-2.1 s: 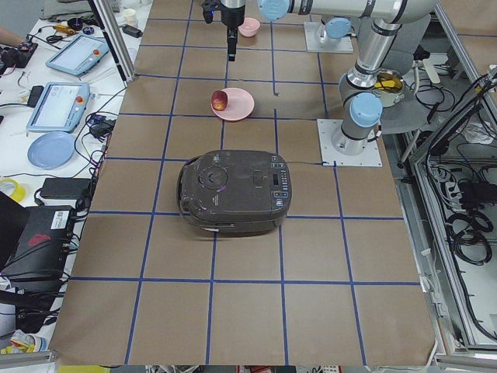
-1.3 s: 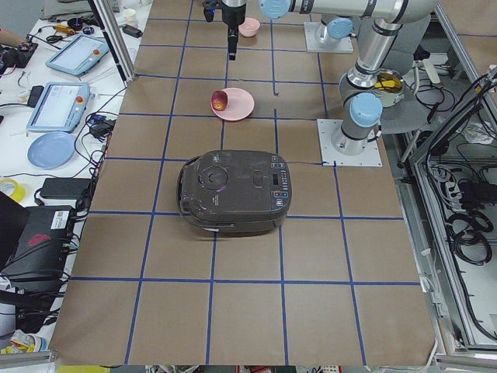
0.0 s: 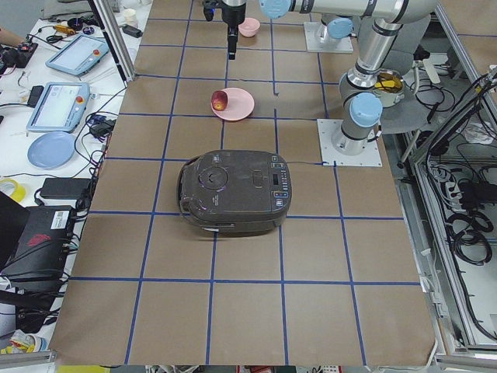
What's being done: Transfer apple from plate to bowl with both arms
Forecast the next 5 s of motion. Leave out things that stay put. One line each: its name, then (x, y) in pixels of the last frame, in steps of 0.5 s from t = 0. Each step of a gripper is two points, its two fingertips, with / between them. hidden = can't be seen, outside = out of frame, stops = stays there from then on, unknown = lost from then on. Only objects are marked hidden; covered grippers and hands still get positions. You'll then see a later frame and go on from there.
red apple: (220, 100) (220, 100) (220, 100) (220, 100) (220, 100) (220, 100) (219, 98) (219, 97) (217, 94) (217, 92) (218, 89)
robot's left gripper: (232, 60)/(232, 45) (231, 61)/(232, 46) (227, 62)/(229, 46) (217, 75)/(219, 59) (214, 94)/(216, 80) (214, 103)/(217, 90) (216, 105)/(218, 92) (217, 107)/(218, 96) (213, 101)/(215, 91) (212, 98)/(214, 88) (215, 95)/(217, 85)
robot's right gripper: outside outside outside outside (242, 3)/outside (249, 21)/(249, 13) (254, 30)/(254, 23) (254, 30)/(254, 28) (250, 25)/(250, 24) (250, 34)/(250, 34) (255, 50)/(255, 50)

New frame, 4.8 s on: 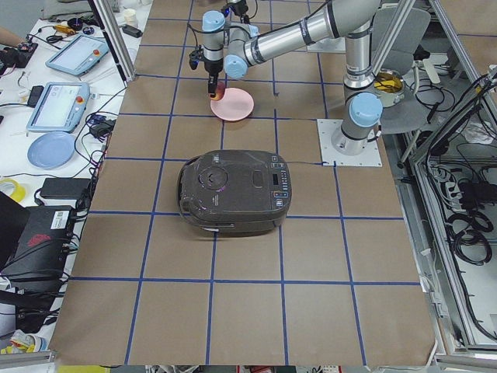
red apple: (217, 91) (220, 87) (226, 75) (233, 61) (240, 49) (248, 42) (249, 48) (250, 50) stops
robot's left gripper: (214, 97)/(216, 87) (215, 95)/(218, 85) (216, 90)/(218, 80) (224, 75)/(225, 65) (240, 55)/(239, 44) (248, 48)/(246, 39) (248, 53)/(246, 45) (249, 56)/(246, 47) (249, 57)/(247, 49) (248, 57)/(246, 48) (248, 51)/(246, 39)
robot's right gripper: (253, 43)/(253, 43) (255, 53)/(255, 53) (251, 52)/(252, 48) (245, 27)/(247, 21) (251, 4)/outside outside outside outside stops

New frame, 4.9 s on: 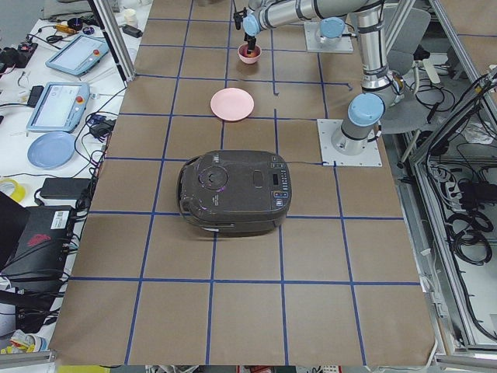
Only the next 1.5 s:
robot's left gripper: (248, 54)/(246, 42) (242, 48)/(242, 36) (229, 57)/(231, 44) (228, 64)/(231, 49)

